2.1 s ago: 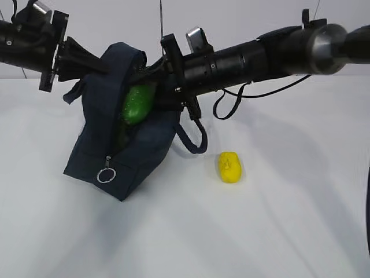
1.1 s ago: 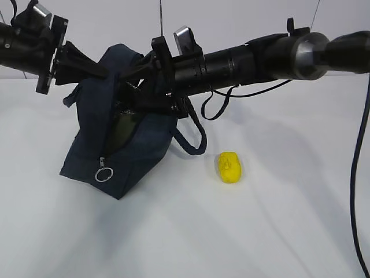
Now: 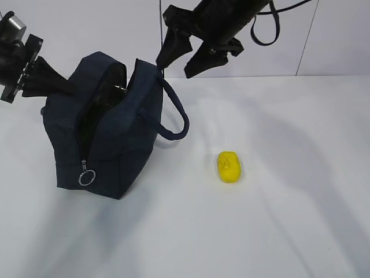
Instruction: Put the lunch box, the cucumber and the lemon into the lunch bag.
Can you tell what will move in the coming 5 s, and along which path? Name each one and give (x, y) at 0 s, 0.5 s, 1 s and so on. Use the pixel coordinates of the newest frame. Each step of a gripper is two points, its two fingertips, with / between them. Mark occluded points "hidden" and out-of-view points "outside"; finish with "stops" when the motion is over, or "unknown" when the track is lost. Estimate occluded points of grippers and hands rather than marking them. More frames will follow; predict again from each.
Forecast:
yellow lemon: (230, 167) (230, 167) (230, 167) (230, 167) (230, 167) (230, 167) (230, 167) (230, 167) (232, 169) (203, 132) (171, 91)
robot's left gripper: (74, 94)/(74, 94) (74, 94)/(74, 94) (74, 94)/(74, 94) (73, 95)/(73, 95) (73, 95)/(73, 95) (73, 95)/(73, 95) (73, 95)/(73, 95) (73, 95)/(73, 95) (70, 102)/(70, 102) (69, 102)/(69, 102) (72, 98)/(72, 98)
robot's right gripper: (160, 65)/(183, 73) (193, 93)/(219, 94) (213, 135)/(239, 133) (217, 166)/(243, 164) (218, 167)/(243, 165) (217, 167)/(242, 165) (217, 177)/(242, 175) (217, 176)/(241, 174) (222, 178)/(240, 176) (219, 161)/(238, 160) (187, 105)/(207, 110)

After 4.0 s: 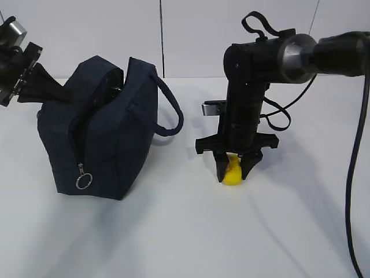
navy lunch bag: (101, 127) (103, 126) (105, 125) (109, 124) (113, 125) (115, 125) (112, 125) (109, 125) (106, 125) (107, 127) (108, 130)
yellow lemon: (232, 169) (200, 128) (169, 88) (135, 77) (130, 88) (127, 97) (119, 107) (110, 118) hidden hidden hidden
robot's left gripper: (70, 102)/(70, 102) (69, 102)/(69, 102) (72, 97)/(72, 97) (87, 84)/(87, 83) (95, 84)/(95, 84) (97, 80)/(98, 80) (85, 79)/(86, 79) (81, 84)/(81, 83) (80, 87)/(80, 87) (75, 100)/(75, 100) (91, 107)/(91, 107)
robot's right gripper: (222, 178)/(240, 177) (219, 156)/(238, 156) (178, 101)/(198, 107) (121, 68)/(137, 83) (113, 81)/(128, 96) (110, 87)/(131, 108) (111, 85)/(130, 105) (101, 66)/(118, 86) (134, 69)/(158, 80) (155, 79)/(183, 85) (137, 90)/(163, 97)

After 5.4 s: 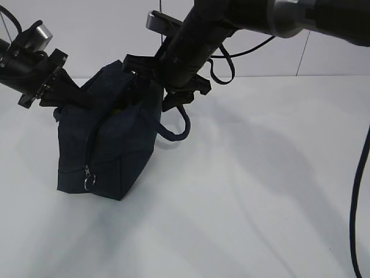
navy lunch bag: (109, 130) (110, 130) (134, 125) (178, 106) (180, 115) (190, 115) stops
yellow lemon: (114, 119) (115, 120) (137, 121) (175, 103) (180, 111) (193, 109) stops
robot's left gripper: (90, 107)/(91, 107) (91, 107)/(91, 106) (122, 87)/(122, 86) (152, 77)/(152, 77) (152, 89)/(153, 87) (135, 91)/(143, 72) (97, 71)/(101, 57) (58, 92)/(66, 84) (17, 90)/(29, 87) (9, 72)/(23, 71) (15, 60)/(30, 60)
robot's right gripper: (136, 100)/(162, 107) (155, 107)/(159, 108) (181, 103)/(182, 103) (202, 61)/(202, 61) (200, 82)/(204, 81) (192, 70)/(213, 64) (183, 39)/(206, 36) (177, 34)/(202, 35) (199, 49)/(224, 43) (241, 88)/(267, 79) (252, 135)/(275, 124)

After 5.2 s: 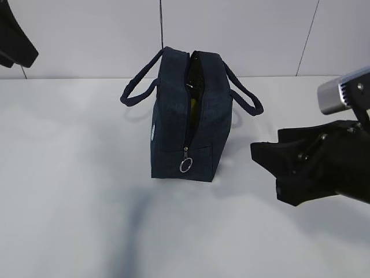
robot's right gripper: (253, 150)/(276, 139) (226, 167)/(247, 157) (189, 170)/(207, 157) (181, 169)/(199, 160) (176, 170)/(193, 164) (175, 169)/(192, 166) (169, 165)/(186, 163) (176, 167)/(186, 166) (175, 167)/(186, 166) (171, 161)/(187, 159) (169, 157)/(184, 153)

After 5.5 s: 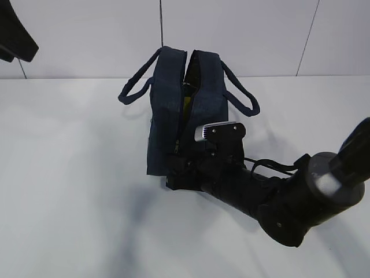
robot's left gripper: (14, 54)/(29, 54) (14, 54)/(29, 54) (14, 54)/(29, 54) (15, 53)/(29, 53) (15, 52)/(30, 52) (15, 52)/(30, 52) (15, 52)/(30, 52) (16, 51)/(30, 50) (16, 49)/(31, 49) stops
robot's right gripper: (171, 159)/(181, 156) (172, 159)/(179, 158) (166, 169)/(170, 168) (164, 166)/(168, 164) (178, 172)/(183, 171) (180, 174)/(193, 169) (169, 176)/(184, 167) (169, 171)/(185, 162) (165, 159)/(180, 151) (165, 159)/(180, 151) (162, 166)/(177, 158)

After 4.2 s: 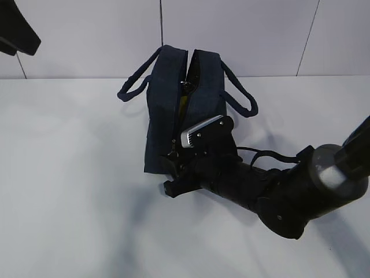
robot's left gripper: (17, 48)/(32, 47) (17, 47)/(32, 47) (17, 47)/(32, 46) (18, 46)/(32, 46) (18, 46)/(32, 46) (15, 52)/(30, 52) (11, 60)/(26, 60) (26, 72)/(40, 72) (73, 107)/(85, 110) (92, 124)/(102, 127) (97, 125)/(107, 128)
robot's right gripper: (165, 159)/(180, 151) (164, 160)/(180, 152) (162, 167)/(177, 159) (161, 162)/(177, 156) (168, 158)/(176, 155) (172, 156)/(172, 156) (175, 151)/(175, 151) (182, 149)/(182, 149) (178, 136)/(178, 136) (182, 119)/(182, 119) (183, 94)/(183, 94)

